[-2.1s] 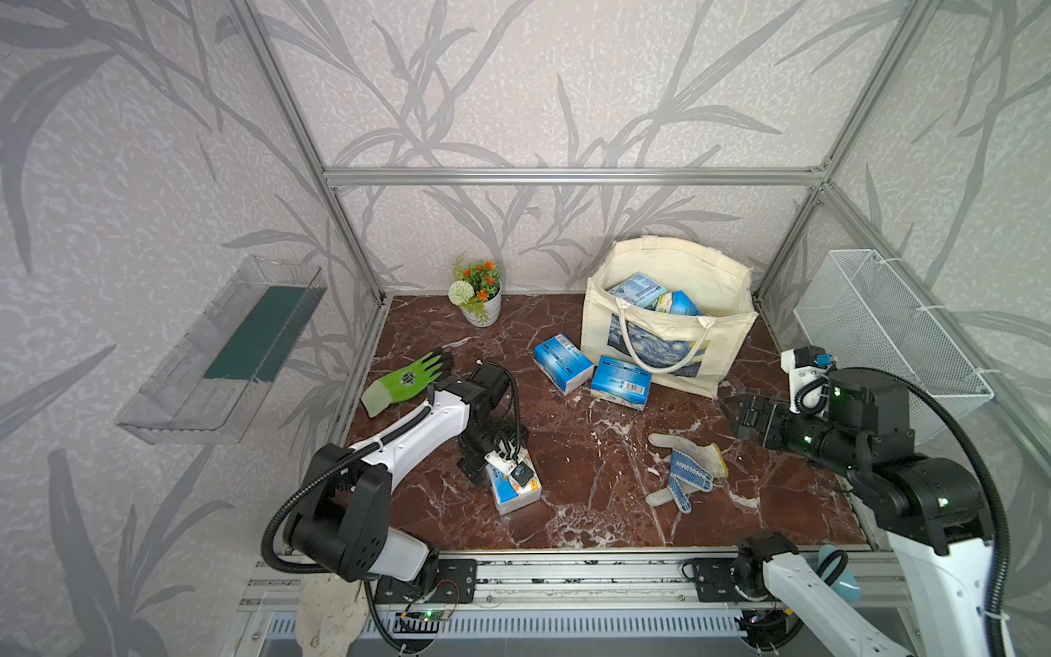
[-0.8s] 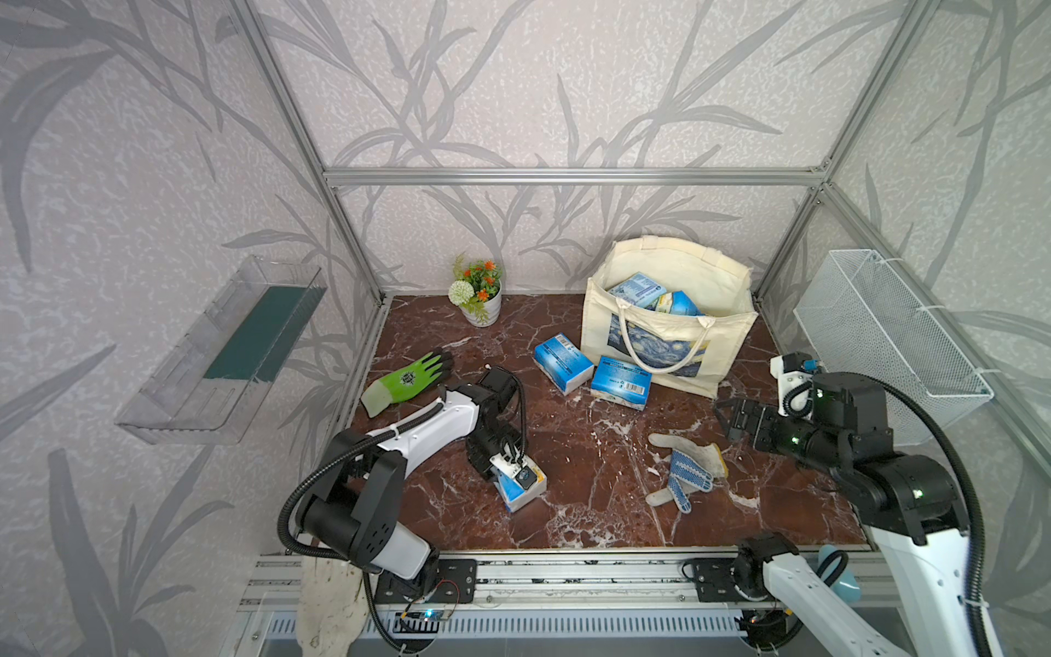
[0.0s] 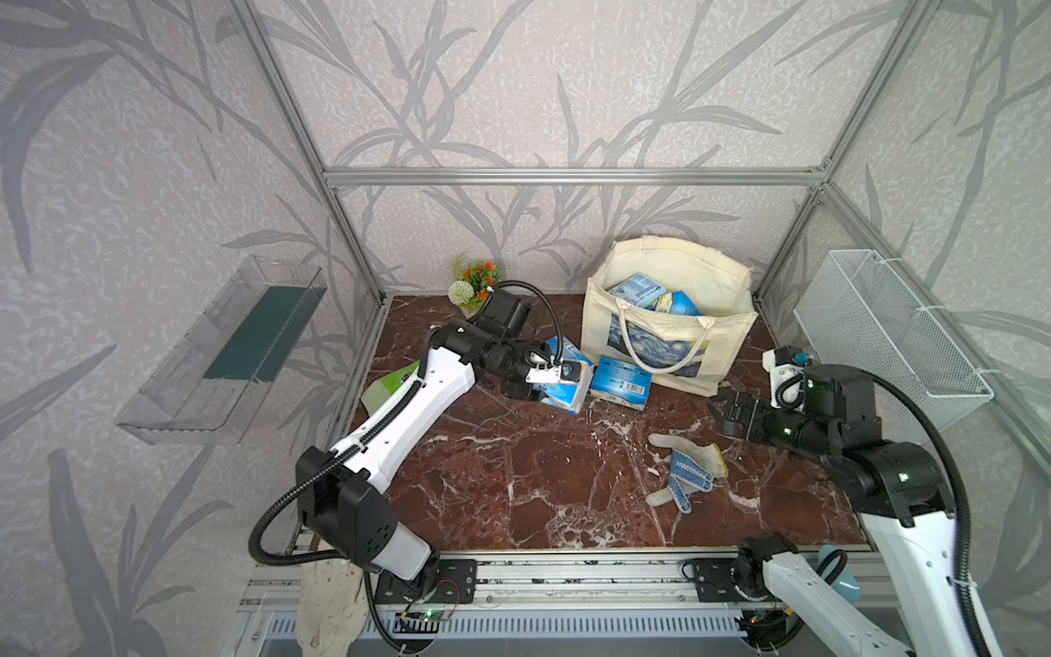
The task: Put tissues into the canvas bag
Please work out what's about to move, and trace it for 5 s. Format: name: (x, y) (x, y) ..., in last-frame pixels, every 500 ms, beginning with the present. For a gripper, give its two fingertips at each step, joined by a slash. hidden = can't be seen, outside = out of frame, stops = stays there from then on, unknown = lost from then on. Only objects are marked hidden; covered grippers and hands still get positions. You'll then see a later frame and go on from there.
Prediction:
blue tissue pack: (567, 384) (601, 288) (643, 248) (675, 259) (679, 270) (674, 275) (668, 283) (659, 293) (652, 293) (643, 289) (639, 288)
robot's left gripper: (552, 367)/(547, 396) (582, 276)/(594, 302) (621, 223)/(638, 248) (665, 258)/(678, 282) (661, 256)/(675, 284) (659, 259)/(674, 292) (660, 260)/(674, 295) (658, 261)/(675, 296) (645, 219)/(674, 257) (548, 232)/(584, 252) (539, 262)/(574, 282)
robot's right gripper: (707, 401)/(749, 410) (706, 401)/(749, 410) (705, 402)/(747, 412) (703, 406)/(746, 416) (701, 402)/(743, 412) (699, 398)/(741, 409) (696, 393)/(738, 403) (699, 365)/(739, 375) (693, 301)/(720, 309) (666, 282)/(690, 289) (643, 287)/(664, 295)

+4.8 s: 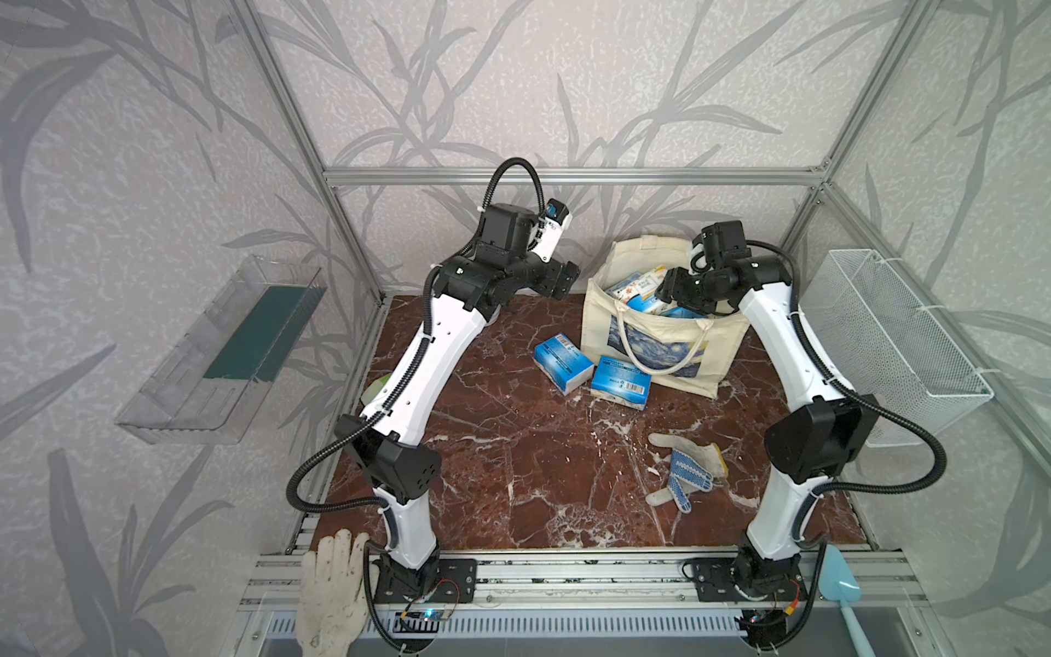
blue tissue pack: (562, 363) (562, 363) (562, 363) (562, 363) (562, 363) (562, 363) (562, 364) (560, 383) (560, 392) stops
robot's left gripper: (543, 252)/(578, 272) (532, 281)/(566, 302) (519, 301)/(551, 330) (523, 312)/(543, 341) (532, 298)/(560, 313) (553, 306)/(578, 319) (543, 318)/(569, 331) (537, 338)/(562, 353) (527, 348)/(553, 366) (526, 346)/(551, 372) (543, 356)/(565, 382)
robot's right gripper: (655, 293)/(677, 301) (627, 282)/(650, 290) (636, 257)/(665, 266) (670, 277)/(708, 283) (701, 374)/(740, 377) (705, 392)/(742, 397) (699, 398)/(735, 404) (696, 398)/(732, 405) (693, 400)/(729, 406) stops

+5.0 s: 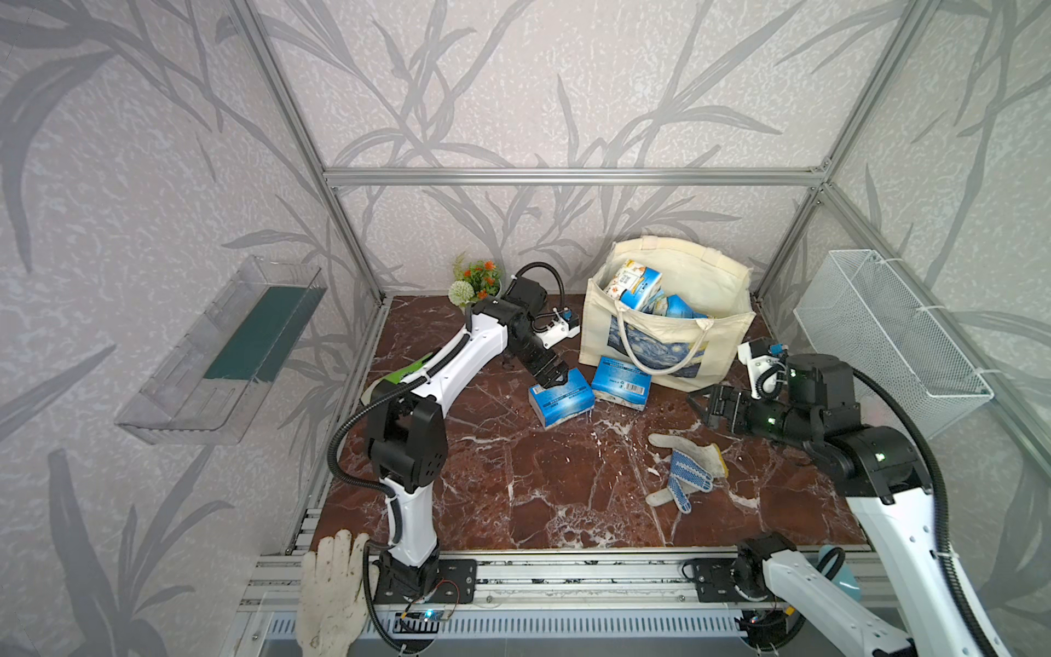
blue tissue pack: (562, 399) (562, 399) (562, 399) (562, 399) (562, 399) (561, 399) (559, 392) (557, 378) (572, 312) (609, 263) (657, 260)
robot's left gripper: (542, 355)/(564, 381) (546, 370)/(567, 396) (552, 370)/(572, 398) (557, 379)/(574, 406) (553, 385)/(570, 413) (552, 388)/(568, 415) (552, 393)/(564, 412) (543, 379)/(554, 399) (553, 307)/(570, 329) (585, 250)/(606, 266) (642, 250)/(663, 267)
robot's right gripper: (687, 396)/(722, 403) (686, 400)/(721, 407) (686, 402)/(720, 409) (686, 402)/(721, 409) (685, 402)/(720, 409) (685, 403)/(720, 411) (684, 403)/(719, 410) (686, 400)/(722, 409) (692, 379)/(731, 392) (701, 345)/(740, 362) (709, 358)/(750, 376)

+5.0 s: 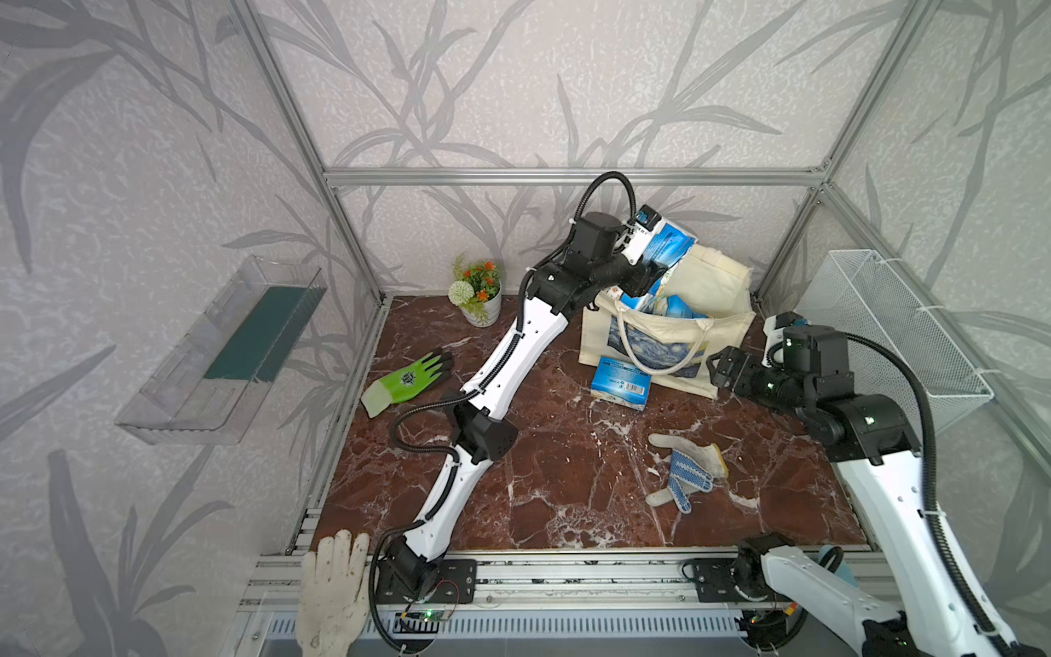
blue tissue pack: (660, 260) (688, 276) (685, 276) (685, 299) (698, 297) stops
robot's left gripper: (646, 251)/(667, 268) (670, 266)/(694, 286) (667, 265)/(694, 288) (665, 263)/(698, 291) (658, 263)/(691, 292) (583, 230)/(621, 253) (494, 295)/(533, 318) (456, 337)/(498, 358) (455, 354)/(495, 374) stops
robot's right gripper: (709, 359)/(750, 377) (712, 361)/(752, 379) (707, 358)/(747, 376) (706, 358)/(746, 375) (704, 332)/(743, 349) (650, 318)/(687, 318) (581, 393)/(612, 365) (571, 385)/(597, 356) (570, 378)/(596, 350) (581, 378)/(608, 352) (587, 386)/(615, 361)

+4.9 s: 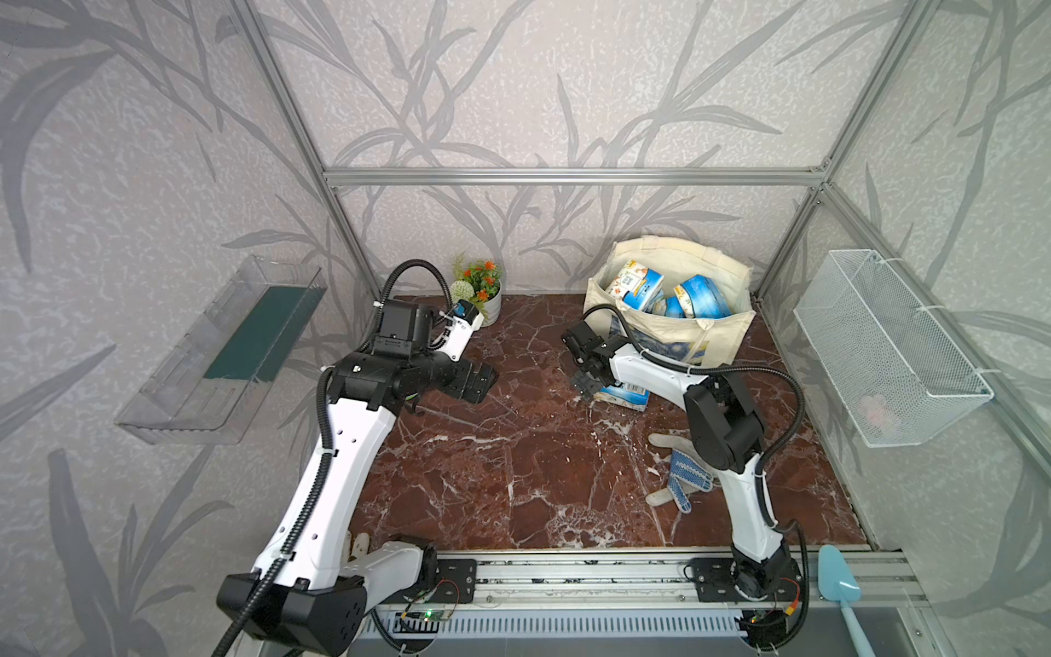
blue tissue pack: (622, 386) (631, 402) (635, 410) (634, 411) (632, 411) (628, 408) stops
robot's right gripper: (586, 384)/(614, 359) (591, 397)/(621, 374) (596, 410)/(628, 389) (626, 422)/(667, 411) (638, 417)/(676, 423) (621, 430)/(656, 435) (598, 444)/(634, 439) (617, 429)/(656, 417) (610, 414)/(646, 399) (605, 417)/(639, 401) (602, 419)/(636, 403)

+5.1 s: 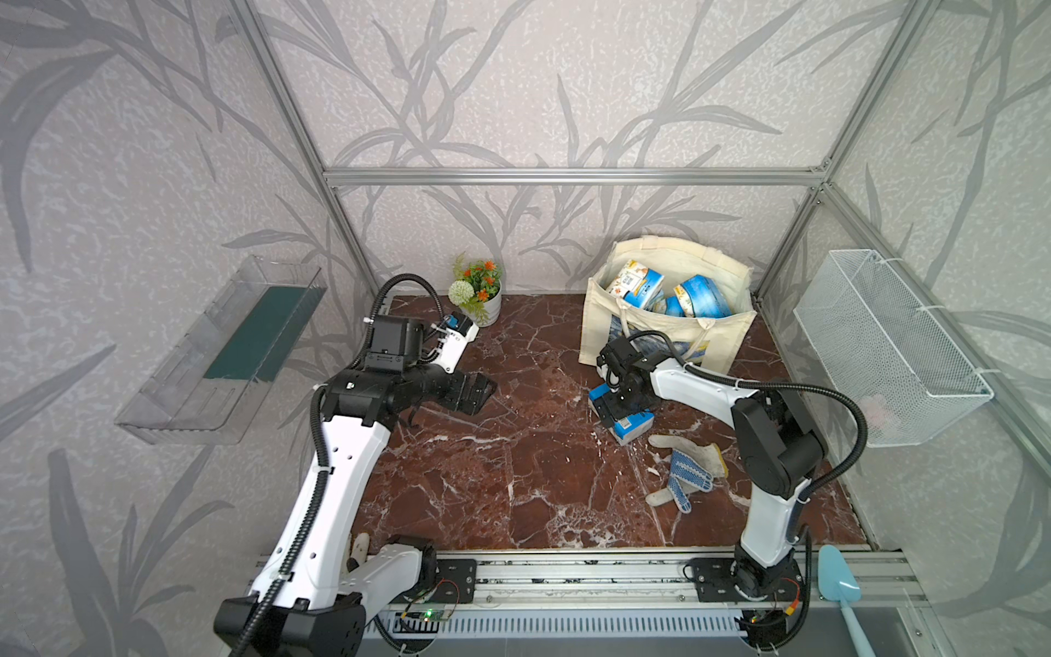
blue tissue pack: (622, 411) (626, 412) (622, 411) (606, 350) (622, 255) (674, 278) (694, 288) (695, 292) (691, 296) (691, 296) (686, 304)
robot's right gripper: (603, 418)/(635, 403) (608, 417)/(632, 406) (607, 419)/(629, 407) (584, 357)/(603, 345) (603, 259)/(622, 253) (660, 274)/(684, 274) (676, 291)/(703, 289) (673, 299)/(708, 295) (676, 286)/(720, 281) (677, 285)/(701, 284) (671, 311)/(691, 310)

